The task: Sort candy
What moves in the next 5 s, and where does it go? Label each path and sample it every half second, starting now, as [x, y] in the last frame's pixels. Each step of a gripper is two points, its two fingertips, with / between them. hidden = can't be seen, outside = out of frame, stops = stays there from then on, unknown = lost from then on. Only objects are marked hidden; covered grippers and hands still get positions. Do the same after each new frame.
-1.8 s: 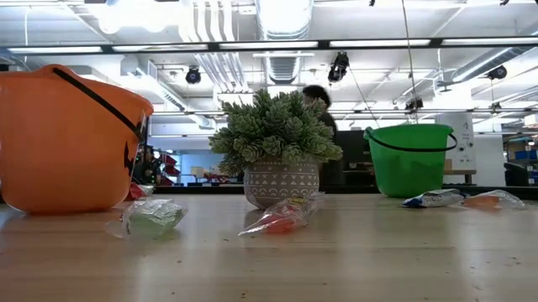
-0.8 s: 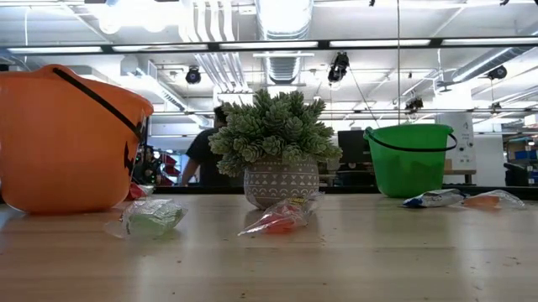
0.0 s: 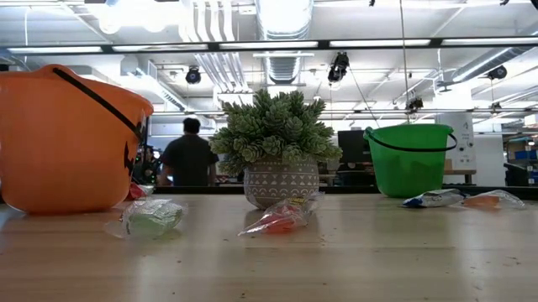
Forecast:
white and pink wrapped candy: hidden [136, 1] [96, 29] [55, 56] hidden hidden hidden hidden hidden hidden hidden
robot's left gripper: outside outside [79, 13]/[79, 13] [58, 59]/[57, 57] [78, 71]/[81, 62] [124, 52]/[130, 45] [129, 38]/[134, 35] [112, 63]/[119, 62] [104, 72]/[114, 72] [130, 76]/[139, 76] [132, 76]/[141, 76]
robot's right gripper: outside outside/[235, 9] [266, 53]/[271, 62] [274, 69]/[279, 74] [280, 74]/[283, 80] [311, 83]/[311, 87] [311, 52]/[314, 58] [268, 61]/[274, 68] [260, 94]/[266, 99] [265, 107]/[273, 114] [277, 138]/[285, 144]

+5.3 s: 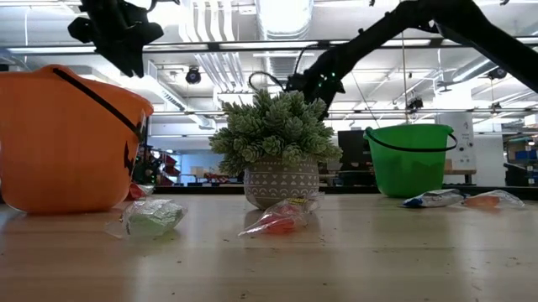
robot's left gripper: [133, 76]/[141, 76] [137, 74]/[145, 74] [137, 74]/[145, 74] [137, 74]/[145, 74] [141, 74]/[149, 74] [162, 68]/[169, 65] [191, 48]/[197, 40] [207, 51]/[214, 42] [216, 48]/[222, 38] [222, 49]/[222, 48] [222, 47]/[222, 47]
robot's right gripper: [286, 160]/[294, 166] [289, 176]/[298, 182] [292, 185]/[301, 191] [297, 194]/[306, 197] [305, 195]/[305, 195] [283, 150]/[283, 150] [248, 96]/[249, 97] [230, 59]/[230, 60] [226, 55]/[227, 56] [228, 57]/[229, 57] [228, 50]/[229, 54]

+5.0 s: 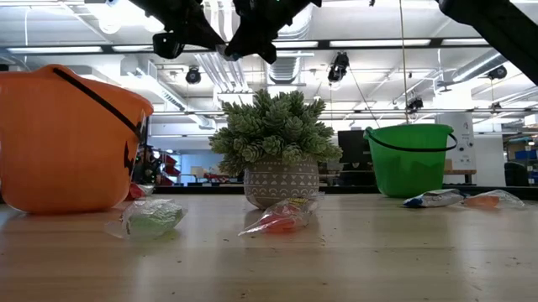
silver-grey wrapped candy: [226, 51] [211, 41] [165, 16] hidden hidden hidden hidden hidden hidden hidden hidden
robot's left gripper: [222, 47]/[222, 47] [212, 39]/[212, 39] [158, 3]/[158, 3] outside outside outside outside outside outside outside outside
robot's right gripper: [228, 50]/[229, 54] [242, 35]/[245, 48] [261, 25]/[267, 41] [294, 37]/[303, 54] [294, 33]/[305, 50] [294, 29]/[304, 47] [300, 37]/[310, 52] [308, 25]/[319, 39] outside/[345, 5] [404, 12]/[418, 26] [513, 9]/[534, 19]

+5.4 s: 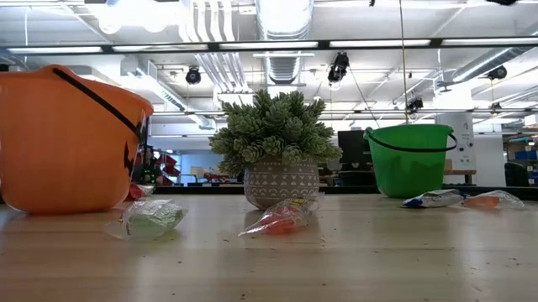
orange gummy candy in clear wrapper: hidden hidden hidden hidden hidden hidden hidden hidden [511, 83] [406, 60] [300, 45]
robot's right gripper: outside outside outside outside outside outside outside outside outside [383, 57]/[383, 57] [294, 50]/[294, 50]

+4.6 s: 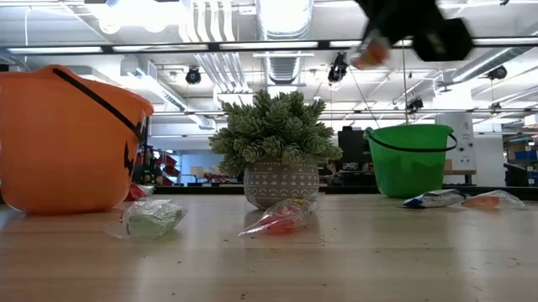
orange gummy candy in clear wrapper: [371, 53] [282, 44] [255, 14] hidden hidden hidden hidden hidden hidden hidden hidden
robot's right gripper: [360, 52]/[360, 52] [279, 40]/[279, 41] [255, 13]/[255, 13] outside outside outside outside outside outside stops

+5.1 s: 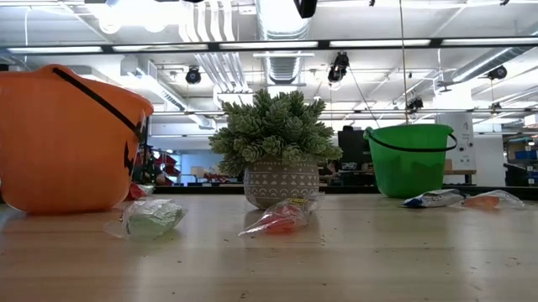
orange gummy candy in clear wrapper: hidden hidden [178, 18] [120, 32] [74, 44] hidden hidden hidden hidden hidden hidden
robot's left gripper: outside outside [183, 21]/[183, 21] [102, 45]/[102, 45] [75, 51]/[74, 50] [78, 65]/[66, 57] [89, 49]/[79, 42] [112, 39]/[108, 35] [126, 40]/[132, 39] [146, 33]/[155, 31] [144, 31]/[153, 31]
robot's right gripper: outside outside outside [289, 21]/[294, 38] [324, 49]/[331, 64] [358, 61]/[366, 74] [390, 64]/[396, 77] [339, 71]/[348, 81] [313, 84]/[322, 90] [334, 98]/[341, 100] [330, 88]/[336, 93]

